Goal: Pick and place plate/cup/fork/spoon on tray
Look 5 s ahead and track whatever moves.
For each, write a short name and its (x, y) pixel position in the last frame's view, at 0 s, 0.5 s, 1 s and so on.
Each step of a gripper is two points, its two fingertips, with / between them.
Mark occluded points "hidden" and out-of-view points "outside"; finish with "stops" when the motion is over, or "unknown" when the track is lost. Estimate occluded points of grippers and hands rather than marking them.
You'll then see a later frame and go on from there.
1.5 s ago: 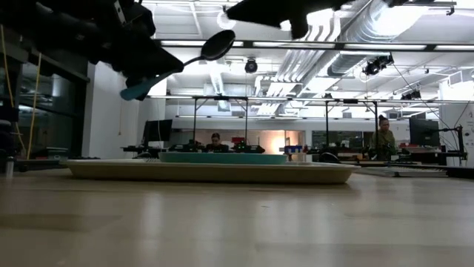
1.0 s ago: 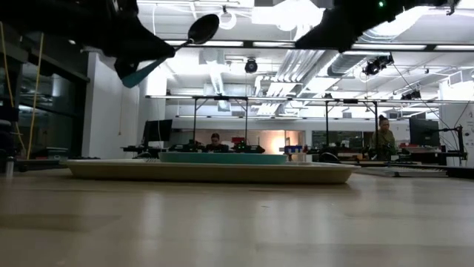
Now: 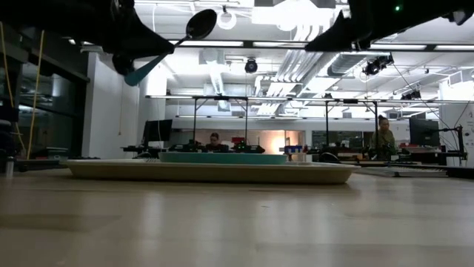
spoon with teal handle: (171, 47) (150, 83) (129, 118) (112, 146) hidden hidden hidden hidden hidden hidden hidden
beige tray: (212, 171) (212, 171) (212, 171) (212, 171) (212, 171) (208, 171) (201, 171) (194, 171) stops
teal plate: (223, 159) (223, 159) (223, 159) (223, 159) (223, 159) (219, 159) (214, 159) (208, 159) stops
robot's left gripper: (174, 49)/(174, 49) (162, 90)/(162, 90) (132, 134)/(132, 134) (116, 148)/(116, 148) (116, 162)/(116, 162) (117, 165)/(117, 165) (113, 169)/(118, 167) (120, 157)/(128, 154) (149, 98)/(155, 94) (138, 4)/outside (20, 6)/outside
robot's right gripper: (305, 48)/(305, 48) (303, 64)/(303, 64) (302, 63)/(302, 63) (302, 62)/(302, 62) (302, 61)/(302, 61) (302, 61)/(302, 61) (302, 61)/(302, 61) (302, 61)/(302, 61) (301, 58)/(301, 58) stops

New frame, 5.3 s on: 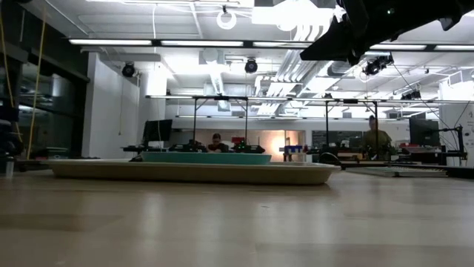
blue translucent cup: hidden hidden hidden hidden (117, 36) (241, 69) (280, 116) (277, 131) (275, 137) stops
robot's left gripper: outside outside outside outside (123, 16)/(123, 16) (231, 54)/(231, 54) (269, 100)/(269, 100) (267, 116)/(267, 116) (265, 122)/(265, 122) stops
robot's right gripper: (300, 57)/(300, 57) (300, 56)/(300, 56) (299, 55)/(299, 55) (299, 55)/(299, 55) (295, 21)/(295, 21) outside outside stops

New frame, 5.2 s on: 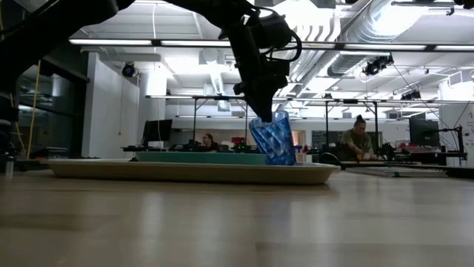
blue translucent cup: (274, 139) (287, 141) stops
robot's left gripper: (264, 120)/(267, 121) (278, 112)/(283, 113) (271, 87)/(276, 87) outside outside (180, 7)/outside (143, 6)/outside (124, 11)/outside (107, 30)/(102, 26) (105, 46)/(105, 46) (101, 49)/(101, 49)
robot's right gripper: outside outside outside outside outside outside outside outside outside (352, 18)/(352, 18) (363, 50)/(363, 50)

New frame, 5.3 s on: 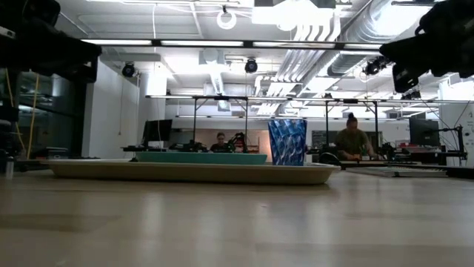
robot's left gripper: (98, 49)/(98, 49) (111, 57)/(111, 57) (111, 52)/(111, 52) (118, 42)/(118, 42) stops

